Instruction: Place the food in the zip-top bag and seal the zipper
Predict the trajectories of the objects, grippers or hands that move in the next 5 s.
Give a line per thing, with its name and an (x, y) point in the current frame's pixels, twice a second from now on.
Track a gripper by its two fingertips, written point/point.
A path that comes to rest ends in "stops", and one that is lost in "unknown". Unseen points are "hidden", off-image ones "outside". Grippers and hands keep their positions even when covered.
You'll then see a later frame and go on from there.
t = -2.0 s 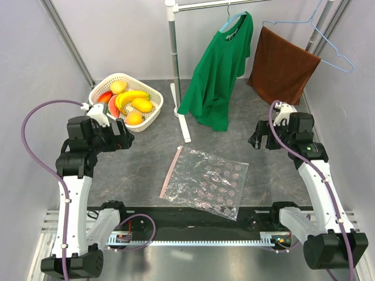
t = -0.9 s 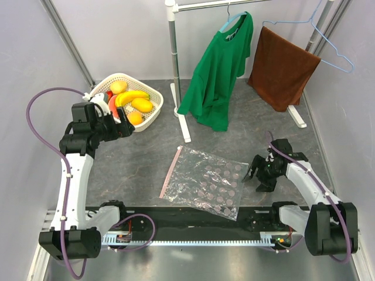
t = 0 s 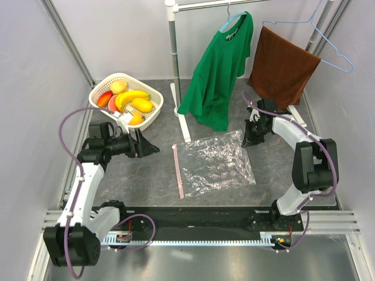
clear zip-top bag: (213, 164) (222, 156) (222, 156) (222, 156) (222, 156) (222, 156) (222, 156) (222, 156) (222, 155) (217, 152) (218, 153)
robot's left gripper: (149, 149)/(159, 149) (157, 155)/(164, 151) (139, 135)/(151, 135) (133, 138)/(146, 133) (128, 136)/(141, 129) (129, 137)/(142, 129) (130, 137)/(142, 130) (130, 138)/(143, 130) (136, 145)/(147, 137) (160, 155)/(169, 148) (175, 148)/(183, 145)
robot's right gripper: (242, 146)/(242, 146) (241, 124)/(251, 120) (230, 151)/(238, 134) (201, 165)/(208, 145) (189, 166)/(201, 151) (189, 172)/(200, 160) (190, 174)/(197, 165) (192, 171)/(196, 167) (193, 164)/(193, 164) (188, 141)/(188, 141) (191, 145)/(191, 145)

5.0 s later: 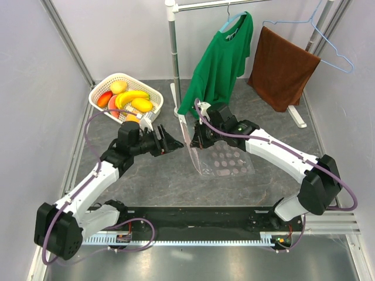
clear zip-top bag: (218, 153) (217, 152) (209, 150) (210, 152) (221, 155) (224, 154) stops
orange with green leaf: (134, 119) (134, 119) (134, 119) hidden (134, 119) (134, 119) (134, 119) (135, 116) (140, 99) (183, 133) (198, 148)
robot's left gripper: (175, 148)/(183, 145) (183, 145)/(187, 143) (171, 149)/(171, 149) (174, 143)/(174, 143) (158, 123)/(171, 127) (131, 105)/(144, 110) (128, 113)/(142, 117) (130, 117)/(143, 121) (133, 101)/(146, 105) (183, 135)/(187, 143) (197, 143)/(201, 148)
robot's right gripper: (191, 145)/(191, 145) (191, 145)/(191, 145) (213, 135)/(213, 135) (217, 142)/(217, 142) (214, 143)/(214, 143) (213, 142)/(213, 142) (212, 141)/(212, 141) (212, 142)/(212, 142) (212, 141)/(212, 141) (210, 142)/(210, 142) (209, 143)/(209, 143)

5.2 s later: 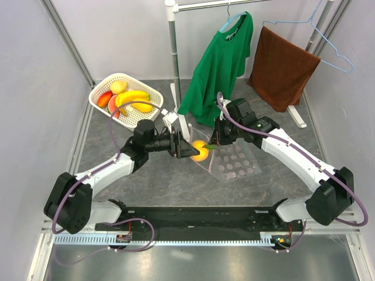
clear zip-top bag: (225, 154) (221, 154) (219, 155) (219, 153) (216, 148) (216, 149) (217, 149) stops
orange with green leaf: (199, 150) (192, 143) (197, 147) (211, 152) (210, 146) (212, 146) (212, 147) stops
yellow mango: (142, 105) (142, 105) (142, 105) (142, 105) (142, 105) (142, 111) (141, 124) (138, 126) (137, 127) (136, 126) (152, 108)
bunch of bananas: (129, 99) (129, 99) (129, 99) (129, 99) (129, 99) (131, 104) (134, 115) stops
pale yellow lemon: (118, 87) (118, 87) (118, 87) (118, 87) hidden (120, 91) (124, 98) hidden hidden hidden hidden
watermelon slice: (115, 106) (115, 106) (115, 106) (115, 106) (115, 106) (115, 106) hidden (117, 121) stops
red-orange mango: (105, 98) (105, 98) (105, 98) (105, 98) hidden hidden hidden (110, 111) hidden (109, 109) hidden
white perforated basket: (126, 102) (126, 102) (126, 102) (126, 102) (126, 102) (127, 107) (128, 115) stops
robot's left gripper: (193, 148)/(199, 152) (189, 140)/(200, 143) (179, 137)/(189, 144) (173, 138)/(184, 142) (127, 96)/(140, 101) (126, 121)/(135, 126) (128, 124)/(140, 131) (133, 110)/(143, 118) (142, 118)/(150, 128) (141, 123)/(148, 132) (158, 103)/(166, 114)
robot's right gripper: (210, 143)/(210, 143) (206, 143)/(206, 143) (207, 142)/(207, 142) (207, 142)/(207, 142) (209, 133)/(209, 133) (209, 133)/(209, 133) (209, 134)/(209, 134) (210, 136)/(210, 136) stops

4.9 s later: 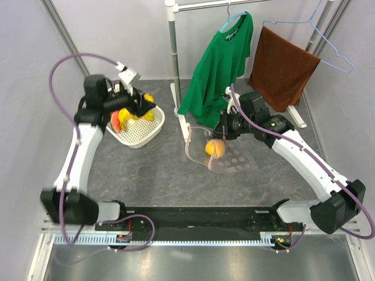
clear zip-top bag: (219, 151) (214, 152) (210, 151) (206, 148) (200, 147) (195, 143) (197, 141) (196, 143) (195, 143) (199, 141) (199, 142)
orange with green leaf: (215, 149) (210, 151) (208, 152) (214, 153) (201, 153) (181, 153) (189, 151) (190, 153) (192, 153) (194, 151) (196, 150)
yellow mango: (142, 102) (186, 128) (201, 145) (220, 167) (204, 168) (184, 167) (189, 167) (193, 168) (195, 168) (199, 166) (204, 164)
bunch of bananas: (133, 117) (133, 115) (133, 115) (133, 115) (133, 115) (133, 115) (133, 115) (133, 116) (134, 118) (131, 118) (140, 108)
robot's left gripper: (147, 96)/(157, 105) (198, 117)/(201, 133) (199, 125)/(206, 142) (175, 125)/(187, 134) (186, 135)/(186, 135) (176, 124)/(183, 129) (133, 96)/(144, 100) (140, 98)/(146, 111) (150, 112)/(150, 123) (150, 115)/(150, 119) (137, 68)/(142, 73)
robot's right gripper: (211, 137)/(211, 137) (205, 137)/(205, 137) (205, 130)/(205, 130) (206, 130)/(206, 130) (210, 131)/(210, 131) (218, 132)/(218, 132) (216, 125)/(216, 125) (209, 130)/(209, 130) (204, 128)/(204, 128) (211, 120)/(211, 120) (203, 122)/(203, 122)

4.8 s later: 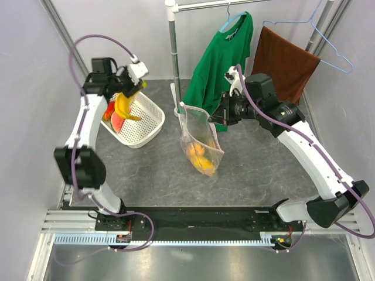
clear zip-top bag: (201, 141) (196, 143) (196, 144) (196, 145) (196, 147) stops
bunch of bananas: (127, 102) (163, 116) (180, 122) (193, 130) (190, 141) (186, 150) stops
pale yellow lemon: hidden (124, 99) (124, 99) (124, 99) (124, 99) (124, 99) (124, 99) (124, 99) (124, 99) (126, 99) (126, 91)
robot's left gripper: (141, 83)/(144, 88) (168, 88)/(173, 95) (207, 111)/(211, 117) (201, 122)/(204, 127) (204, 124)/(211, 142) (186, 126)/(191, 145) (147, 99)/(160, 113) (117, 83)/(130, 87) (118, 90)/(131, 93) (122, 101)/(135, 104) (124, 99)/(135, 102)
robot's right gripper: (209, 120)/(209, 120) (200, 125)/(200, 125) (199, 125)/(199, 125) (200, 123)/(200, 123) (199, 126)/(199, 126) (199, 126)/(199, 126) (202, 127)/(202, 127) (203, 129)/(203, 129) stops

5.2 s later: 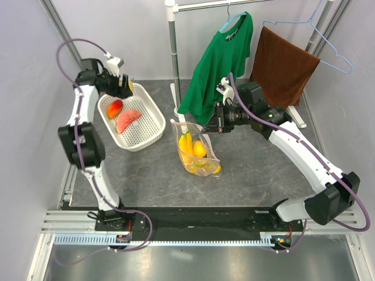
pale yellow lemon: (125, 86) (153, 97) (198, 130) (198, 151) (202, 153) stops
watermelon slice: (127, 120) (129, 119) hidden (130, 119) (130, 119) (130, 119) (130, 119) (130, 119) (131, 118) (131, 117) (131, 97)
robot's left gripper: (121, 90)/(133, 94) (152, 95)/(161, 108) (198, 125)/(203, 141) (197, 127)/(203, 145) (135, 89)/(149, 99) (123, 106)/(134, 110) (120, 102)/(131, 106) (123, 113)/(134, 117) (125, 120)/(136, 124) (126, 119)/(133, 122) (131, 88)/(138, 93)

